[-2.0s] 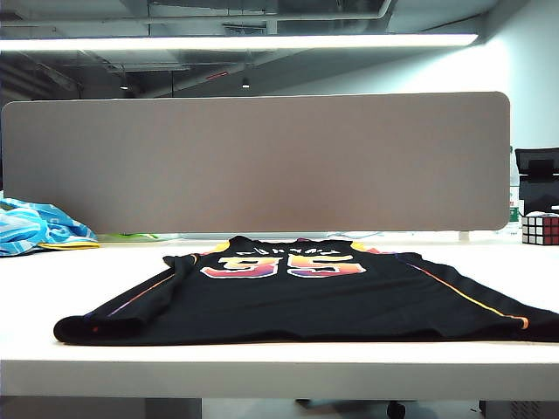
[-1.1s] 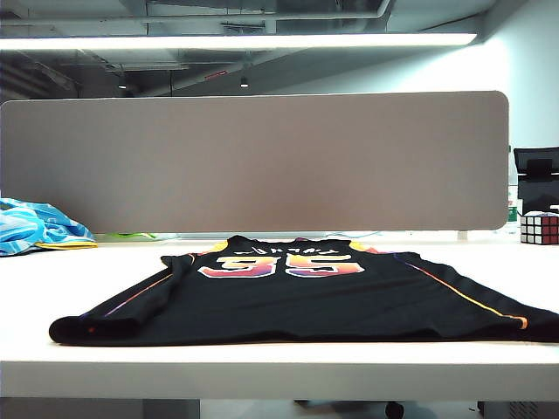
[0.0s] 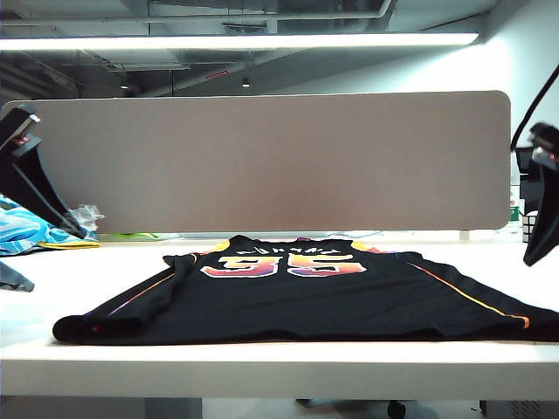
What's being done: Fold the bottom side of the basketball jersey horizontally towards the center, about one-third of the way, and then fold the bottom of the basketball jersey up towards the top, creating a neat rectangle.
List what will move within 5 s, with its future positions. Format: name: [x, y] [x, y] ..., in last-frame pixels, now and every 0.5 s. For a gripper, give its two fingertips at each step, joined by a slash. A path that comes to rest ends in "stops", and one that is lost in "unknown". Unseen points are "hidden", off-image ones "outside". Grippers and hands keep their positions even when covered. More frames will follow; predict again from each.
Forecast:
black basketball jersey: [301, 295] [301, 295] [302, 295] [299, 295] [294, 290] [290, 265] [286, 237] [283, 250] [284, 267] stops
robot's left gripper: [32, 291]/[84, 238] [40, 326]/[100, 271] [84, 338]/[137, 283] [100, 339]/[137, 301] [113, 331]/[118, 326] [50, 212]/[55, 205] [97, 137]/[101, 132] [155, 172]/[158, 169] [119, 202]/[147, 186] [92, 269]/[131, 248] [134, 292]/[170, 272]
robot's right gripper: [528, 262]/outside [518, 285]/outside [500, 283]/[553, 320] [482, 307]/[522, 341] [503, 333]/[506, 336] outside [490, 132]/[493, 135] [410, 168]/[412, 169] [399, 161]/[422, 186] [427, 242]/[462, 270] [411, 260]/[445, 288]

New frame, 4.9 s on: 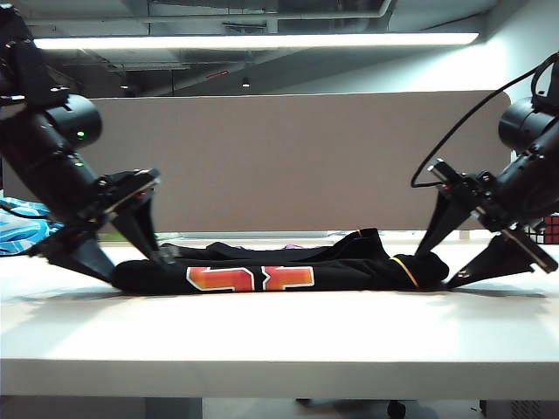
black basketball jersey: [284, 267] [281, 269] [266, 242] [254, 226] [241, 247] [236, 258] stops
robot's left gripper: [122, 293]/[159, 272] [154, 292]/[159, 290] [68, 201]/[73, 197] [136, 153]/[140, 152] [114, 178]/[165, 178] [91, 152]/[142, 152] [107, 71]/[108, 71] [13, 27]/[16, 25] outside outside outside
robot's right gripper: [416, 261]/[451, 289] [415, 273]/[417, 275] [491, 157]/[494, 159] [411, 176]/[413, 178] [366, 147]/[395, 173] [364, 118]/[386, 145] [410, 60]/[412, 61] [518, 48]/[521, 49] outside outside outside

